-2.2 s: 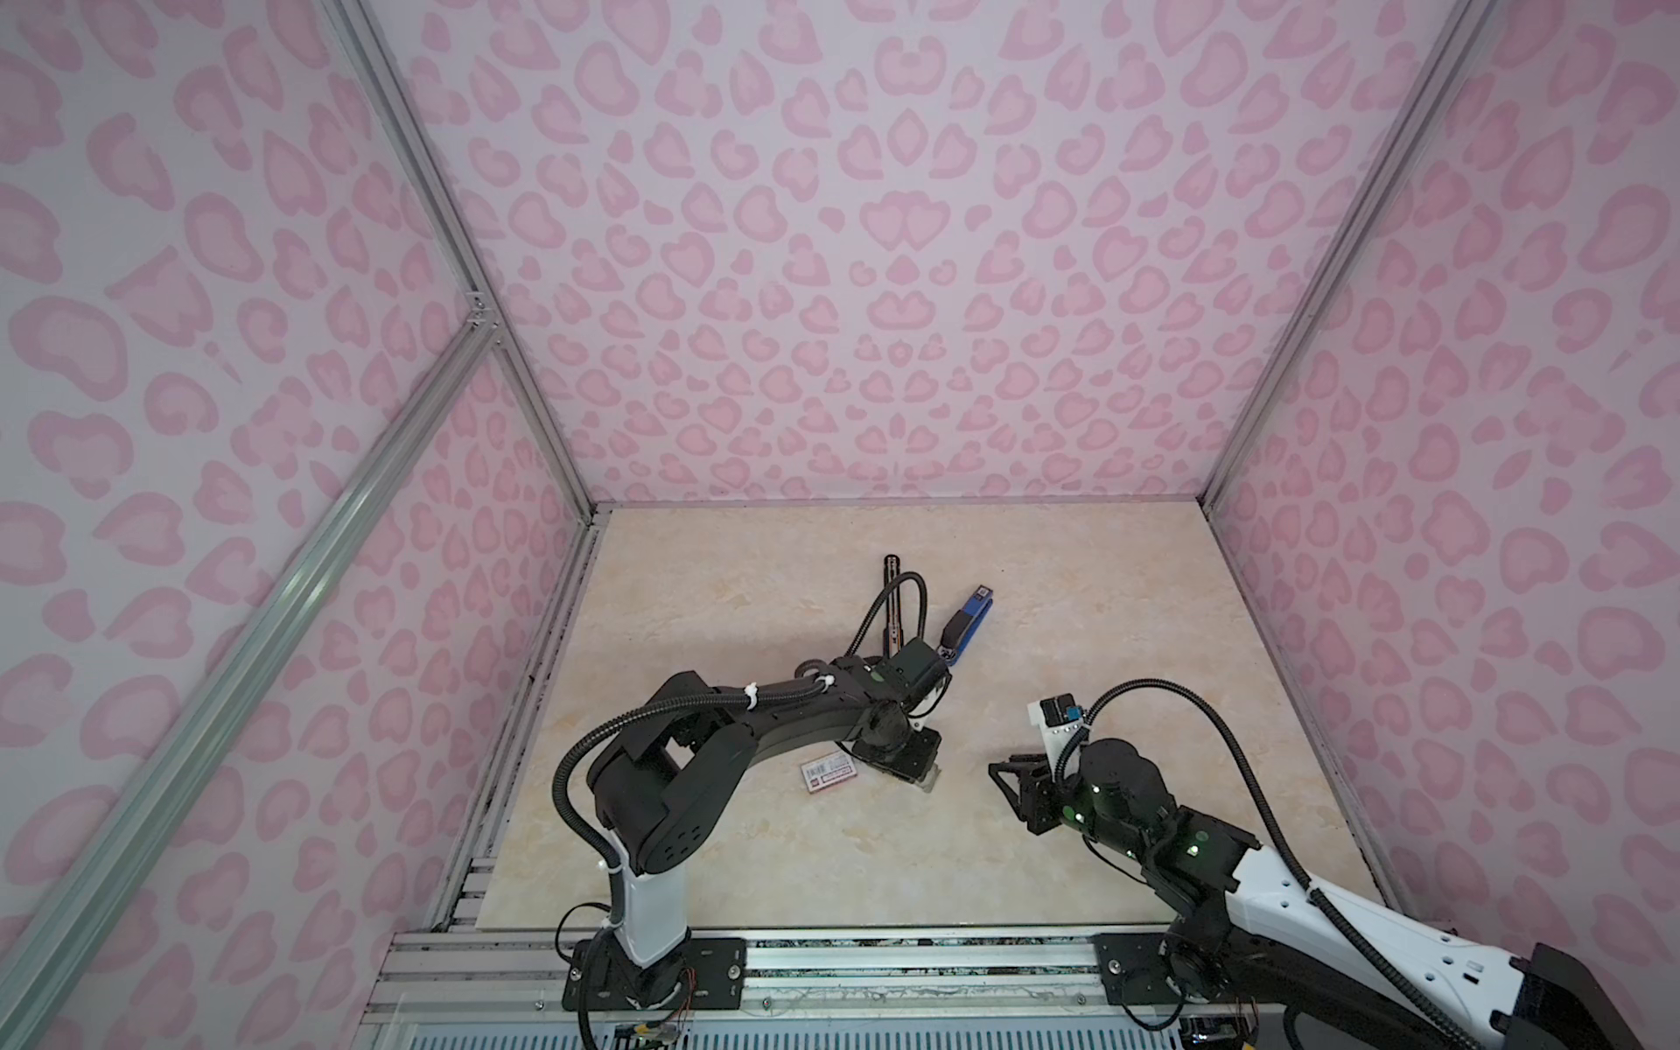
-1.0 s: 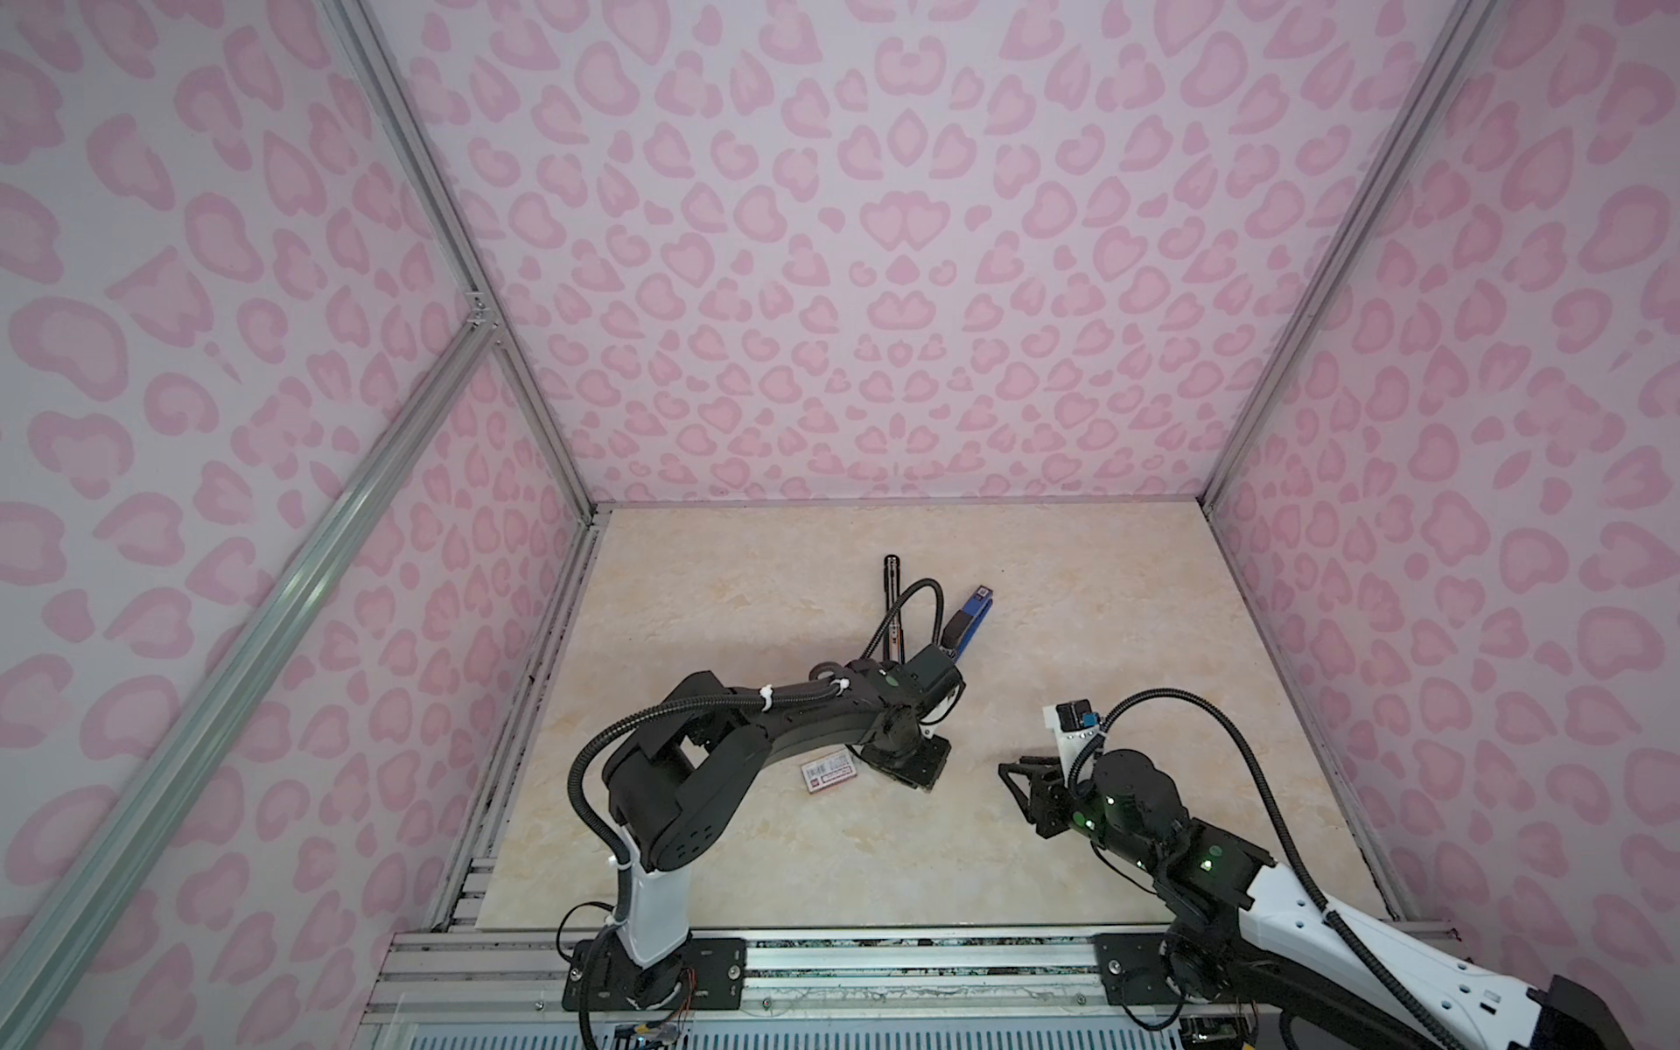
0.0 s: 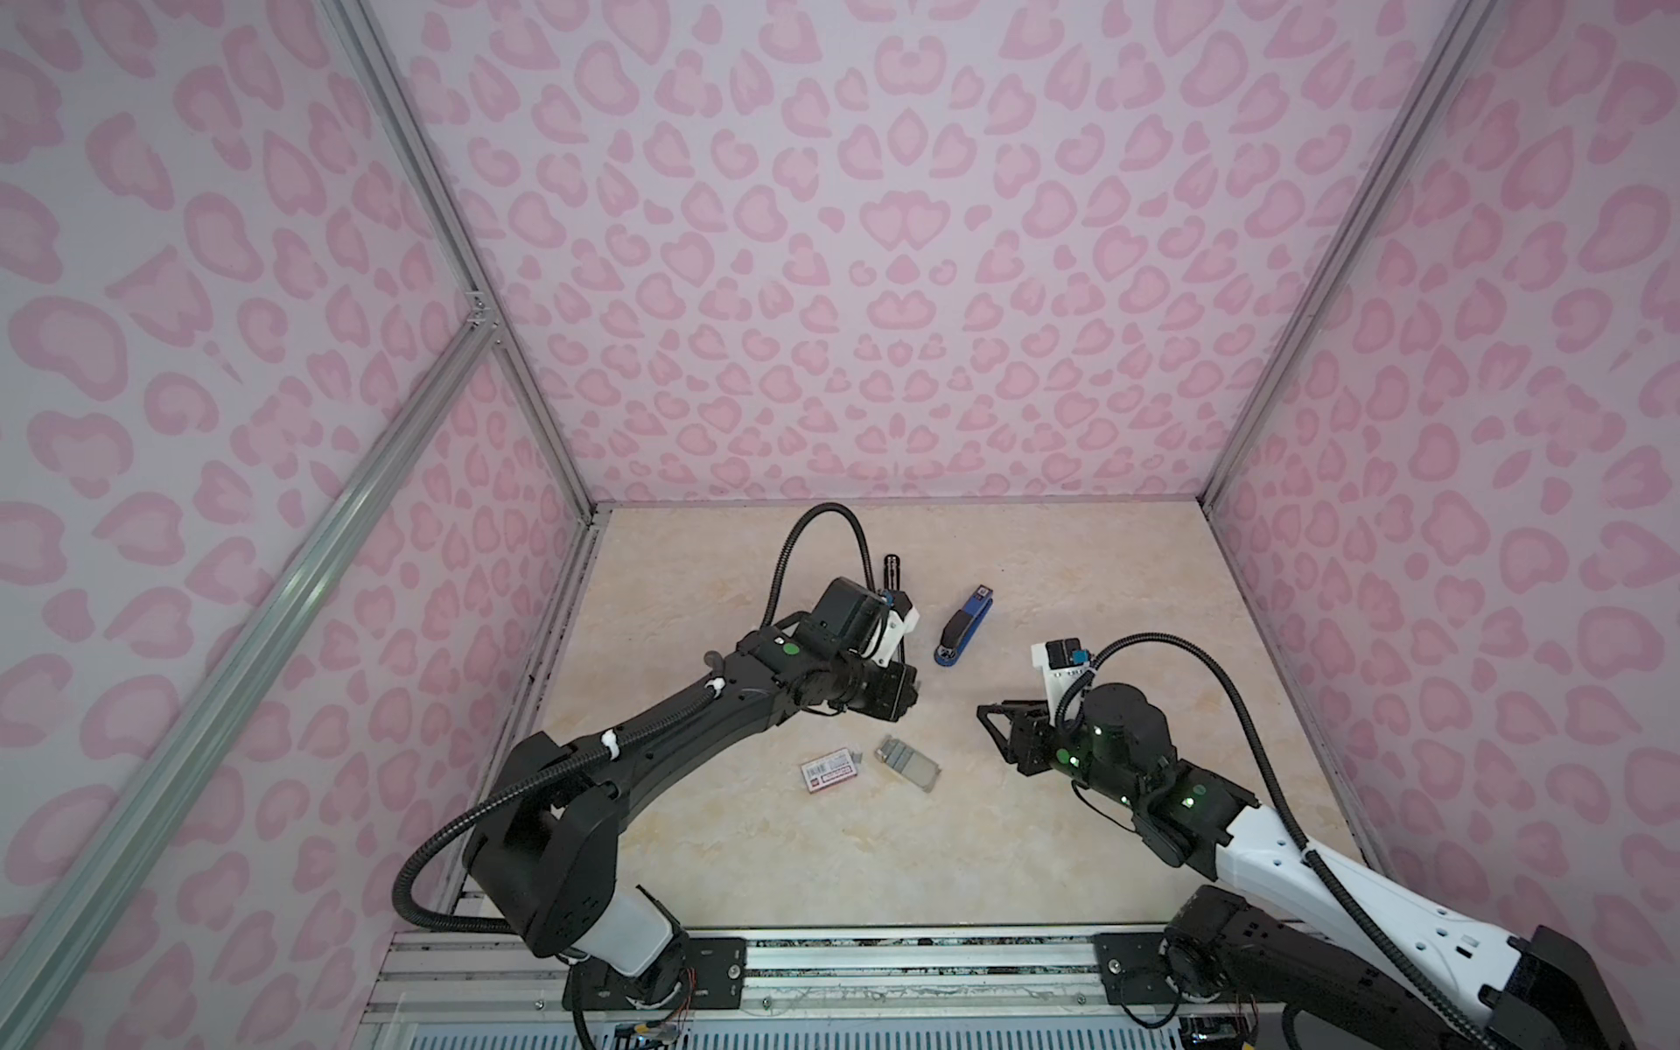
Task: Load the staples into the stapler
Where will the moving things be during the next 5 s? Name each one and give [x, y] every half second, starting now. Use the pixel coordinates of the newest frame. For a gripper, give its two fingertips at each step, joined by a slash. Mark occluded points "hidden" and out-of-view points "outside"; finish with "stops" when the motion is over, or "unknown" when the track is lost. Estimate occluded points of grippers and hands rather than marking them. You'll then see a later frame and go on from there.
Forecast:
robot's left gripper: [915, 700]/[917, 700] [923, 659]/[924, 659] [936, 660]/[936, 660] [941, 664]/[942, 664] [944, 667]/[945, 667] [945, 666]/[946, 667] [946, 667]/[946, 668] [933, 658]/[939, 666] [852, 666]/[882, 663] [854, 694]/[883, 692] [863, 707]/[891, 707]
robot's right gripper: [979, 710]/[1001, 706] [961, 646]/[975, 644] [955, 630]/[961, 627] [952, 636]/[951, 630] [951, 641]/[947, 633] [949, 644]/[945, 638] [947, 643]/[945, 640] [956, 641]/[954, 638] [963, 649]/[963, 647] [957, 657]/[959, 655] [948, 637]/[953, 636]

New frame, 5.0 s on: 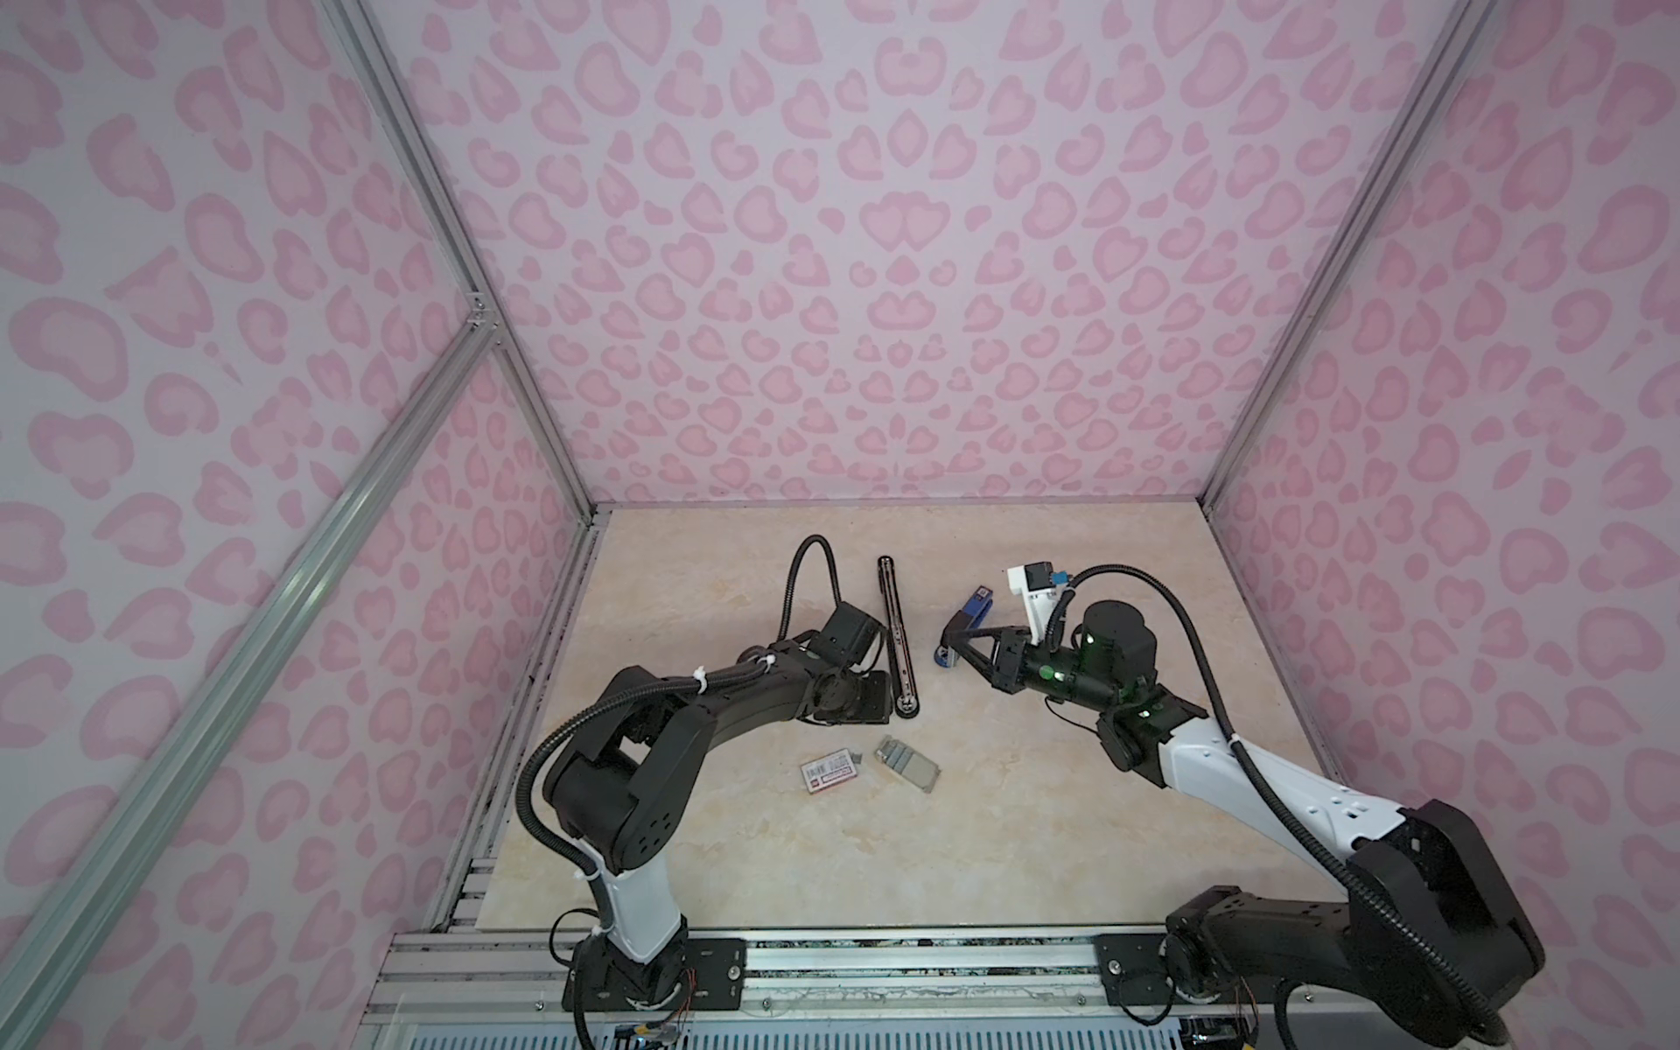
small staple strip: [945, 656] hidden hidden hidden hidden hidden [945, 701] [939, 702] [935, 703] [935, 703] [935, 684]
robot's left gripper: [863, 707]/[891, 707] [815, 698]/[850, 697] [812, 696]/[848, 695] [815, 700]/[850, 699] [805, 676]/[840, 673] [832, 668]/[863, 666] [877, 687]/[905, 689] [891, 697]/[918, 701] [905, 703]/[931, 708] [907, 705]/[934, 711] [894, 711]/[921, 714]
robot's right gripper: [948, 637]/[953, 636] [917, 623]/[925, 623] [905, 617]/[914, 617] [901, 613]/[910, 612] [917, 620]/[926, 619] [964, 656]/[973, 654] [957, 687]/[965, 685] [945, 692]/[952, 690] [936, 689]/[943, 686] stops

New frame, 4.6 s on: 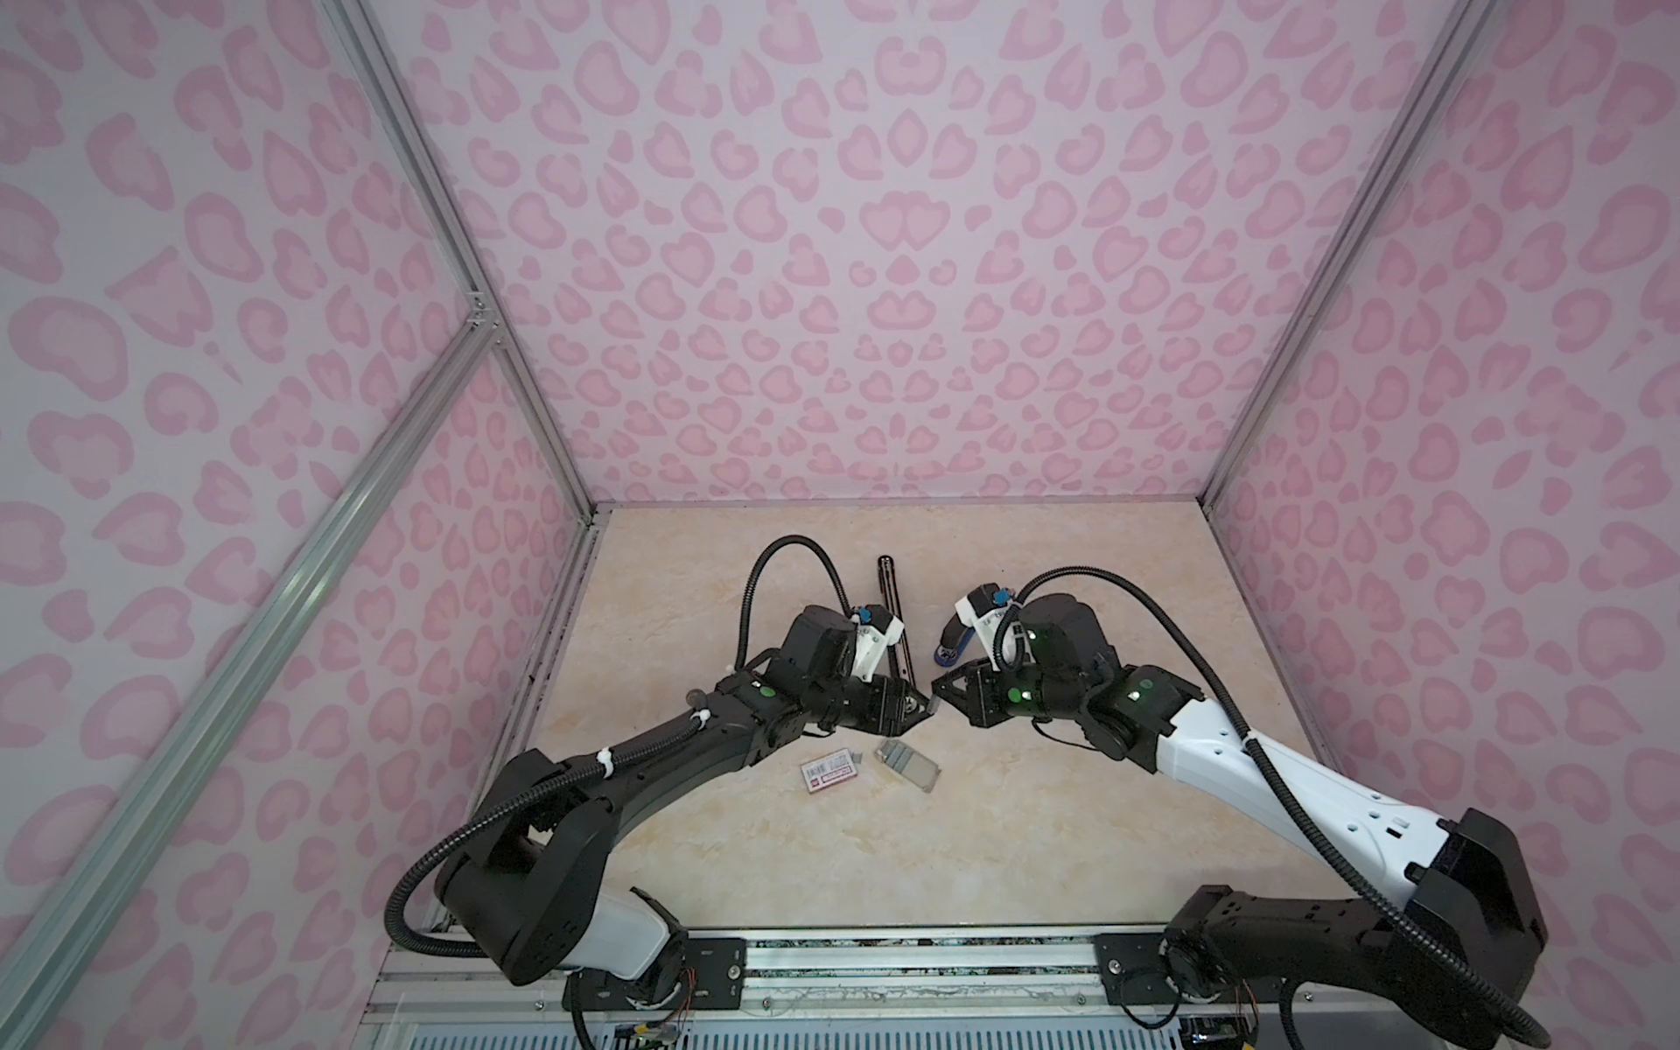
small staple strip: [935, 703] [935, 679] [921, 635] hidden hidden hidden hidden hidden hidden hidden hidden
robot's left gripper: [907, 705]/[934, 710] [883, 711]/[911, 714] [835, 719]/[865, 718] [819, 728]/[850, 727] stops
robot's right gripper: [933, 687]/[939, 685] [935, 671]/[941, 669] [921, 612]/[928, 611] [891, 598]/[898, 596] [890, 613]/[896, 611] stops

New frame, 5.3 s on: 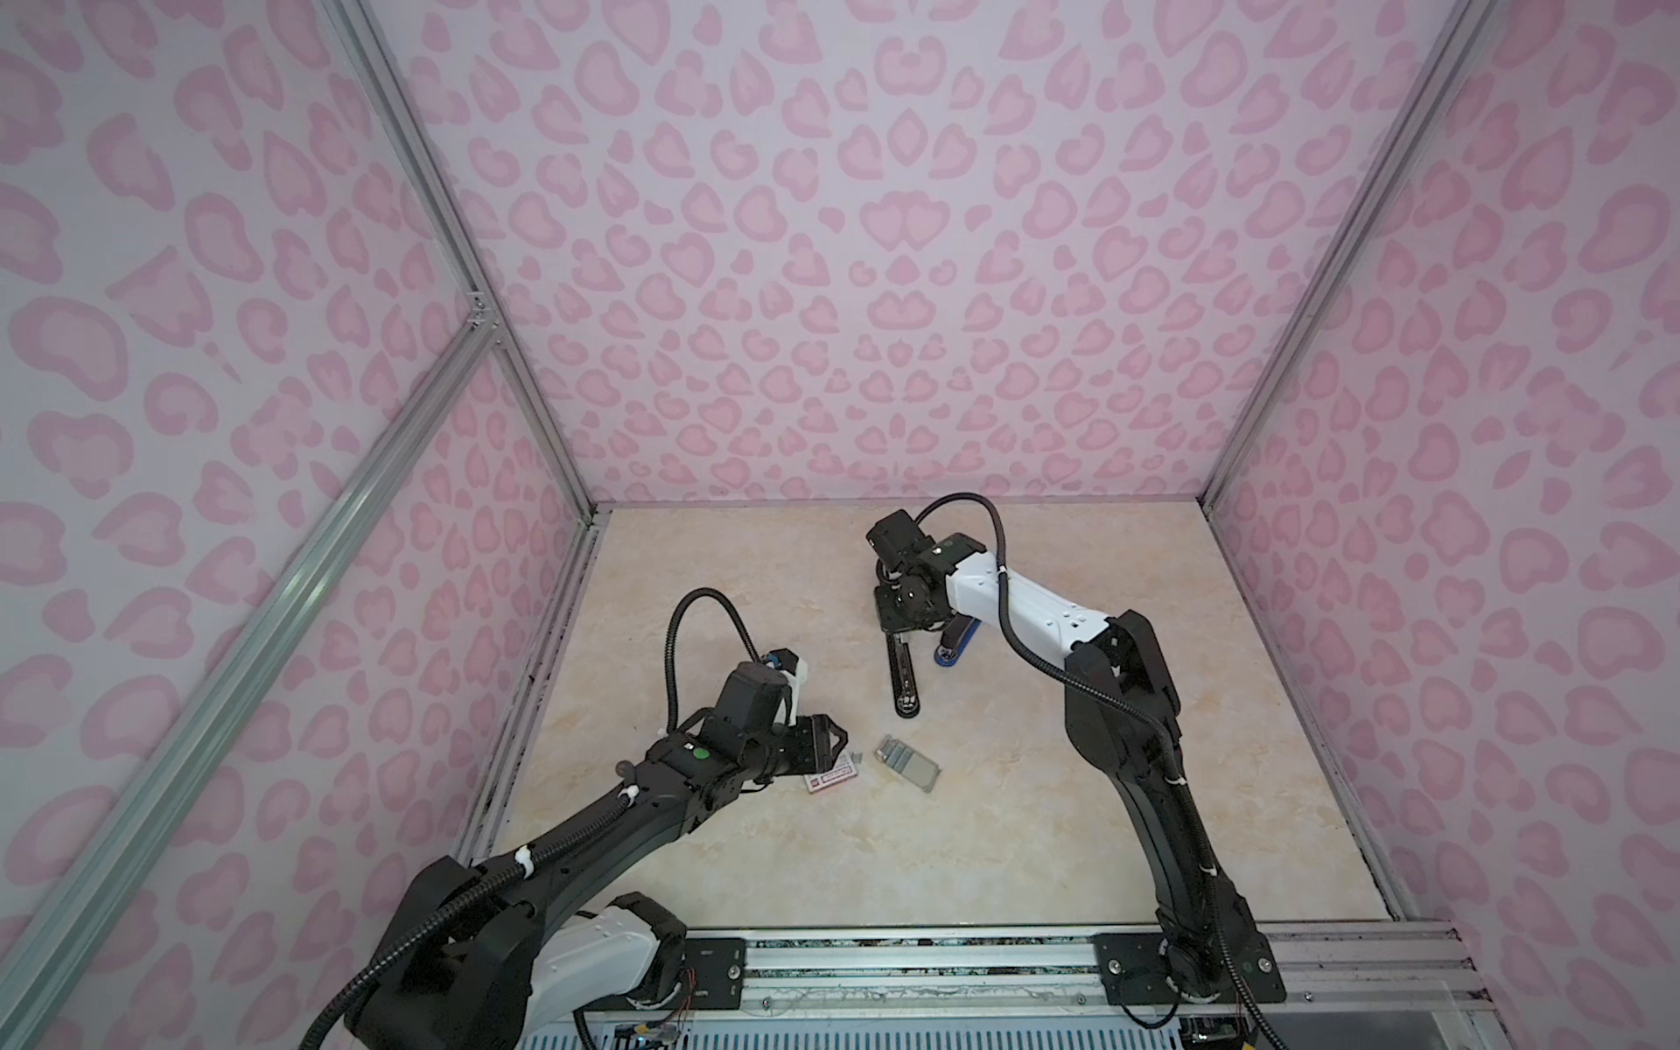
robot's right gripper: [897, 619]/[902, 618] [893, 612]/[899, 612] [894, 618]/[899, 617] [893, 619]/[898, 618] [893, 631]/[899, 630] [885, 621]/[904, 618] [875, 623]/[893, 620] [879, 641]/[896, 638] [878, 645]/[896, 642] [879, 635]/[896, 632] [885, 653]/[900, 651]

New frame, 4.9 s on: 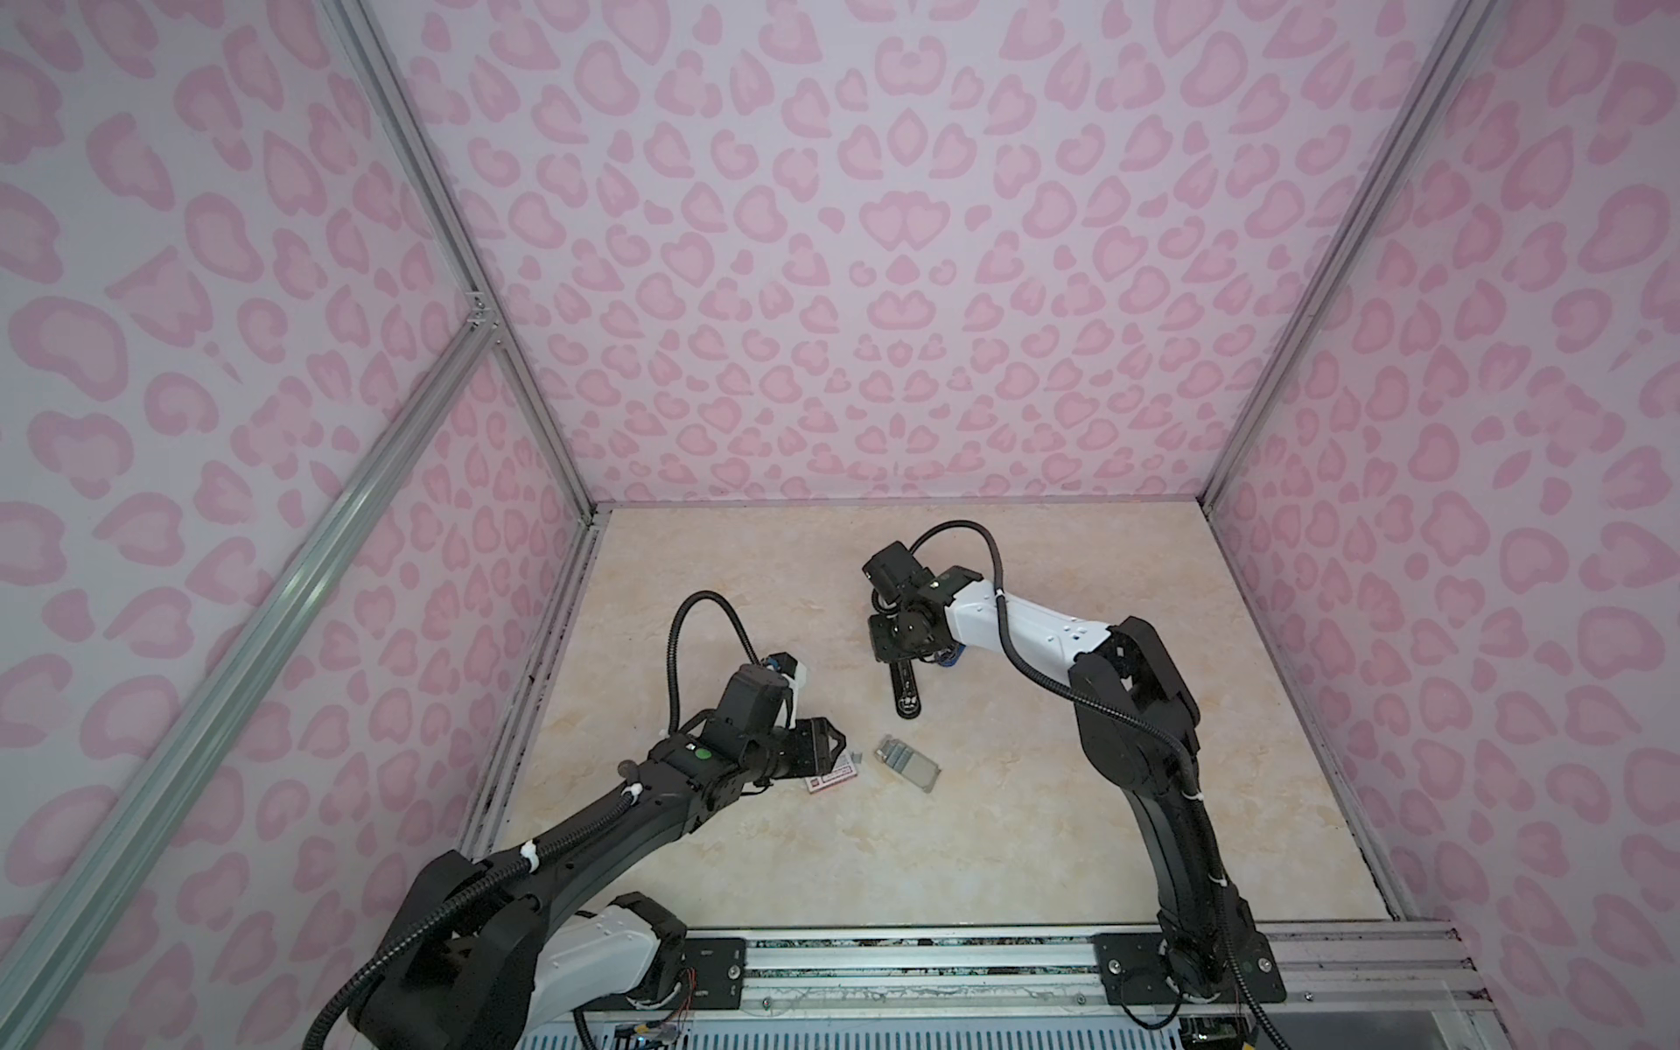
black stapler: [898, 635] [898, 635] [898, 635] [898, 635] [898, 635] [899, 644] [901, 654] [902, 660] [903, 667] [903, 667] [858, 664]
robot's left gripper: [813, 745]/[843, 742] [814, 745]/[844, 741] [814, 742]/[844, 739] [814, 742]/[844, 739] [814, 742]/[844, 738] [814, 742]/[844, 739] [814, 743]/[844, 740] [814, 743]/[844, 740] [817, 735]/[848, 732] [825, 718]/[855, 715] [800, 708]/[833, 703]
robot's right gripper: [883, 649]/[899, 646] [880, 640]/[899, 637] [880, 637]/[897, 634] [882, 652]/[898, 649] [879, 638]/[896, 635] [879, 642]/[896, 639] [890, 668]/[905, 665] [895, 693]/[910, 690] [911, 692]/[931, 689] [938, 707]/[951, 705] [856, 695]/[869, 692]

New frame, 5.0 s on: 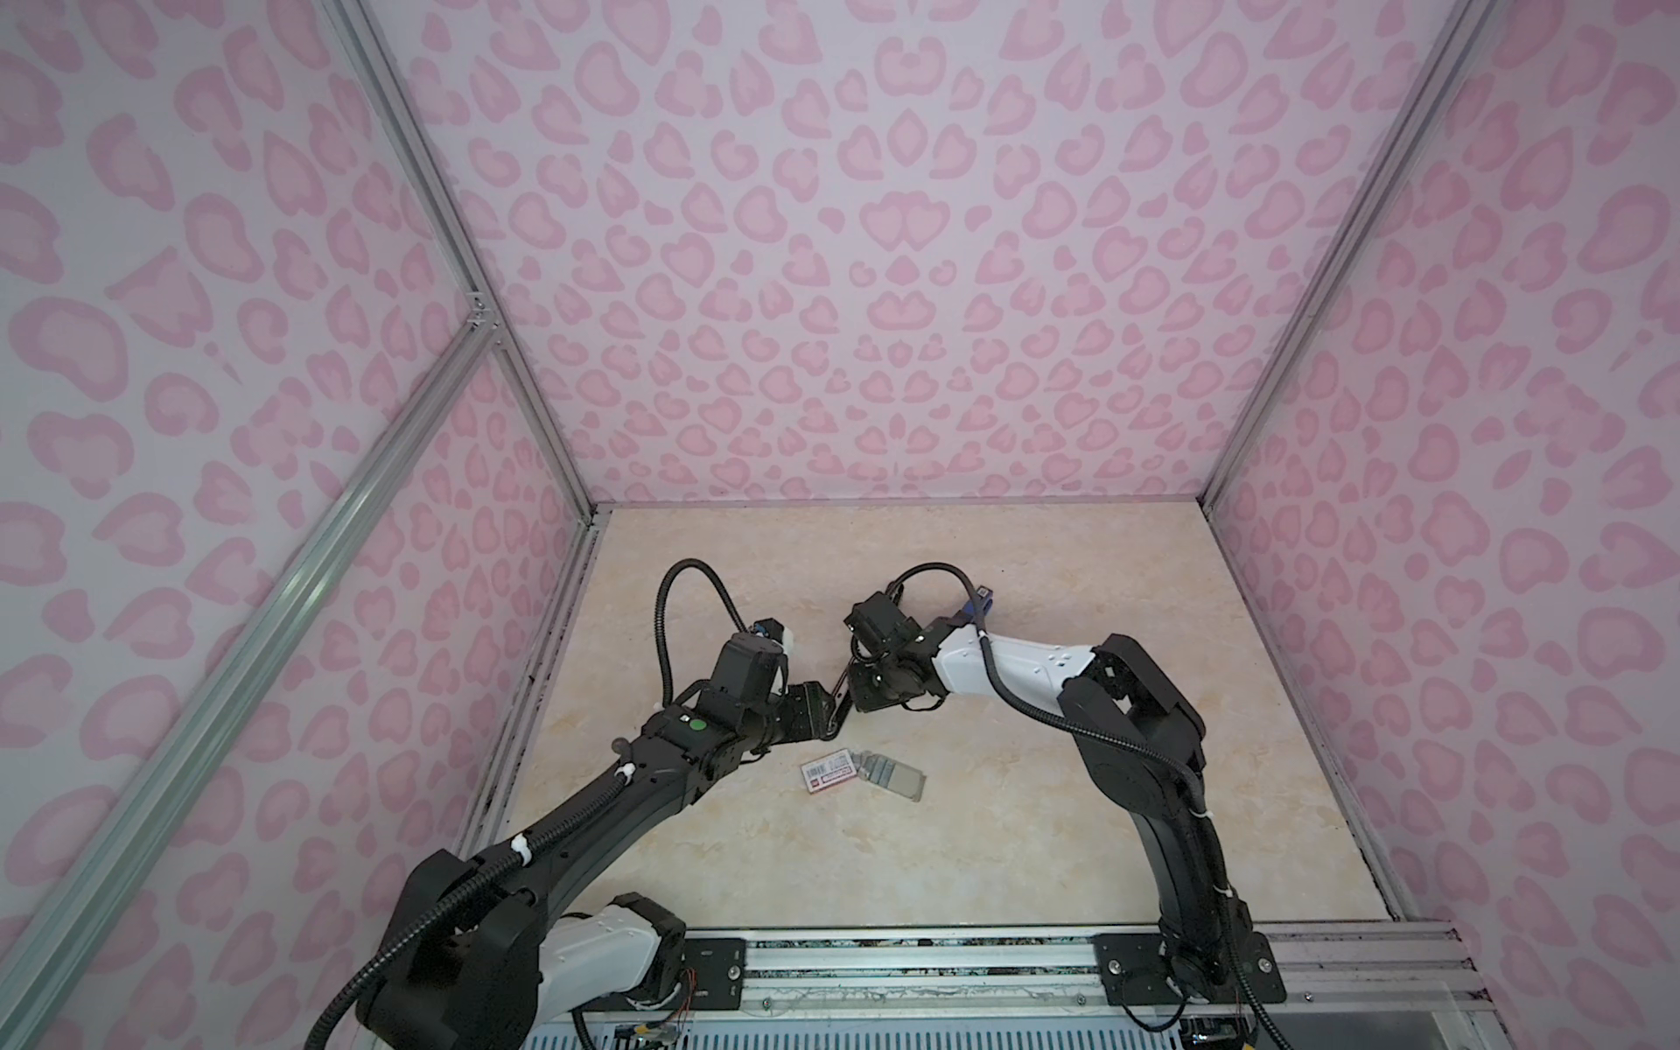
robot's left gripper: [800, 708]/[834, 703] [763, 689]/[808, 681] [802, 647]/[845, 645] [845, 600]/[884, 603] [870, 613]/[900, 619] [887, 625]/[900, 631] [891, 625]/[903, 632] [891, 625]/[904, 631] [898, 629]/[911, 635] stops
robot's right gripper: [857, 695]/[869, 692] [843, 672]/[860, 668] [907, 651]/[924, 652] [943, 636]/[965, 641] [921, 637]/[941, 643] [921, 623]/[940, 634] [918, 606]/[933, 619] [910, 598]/[920, 611] stops

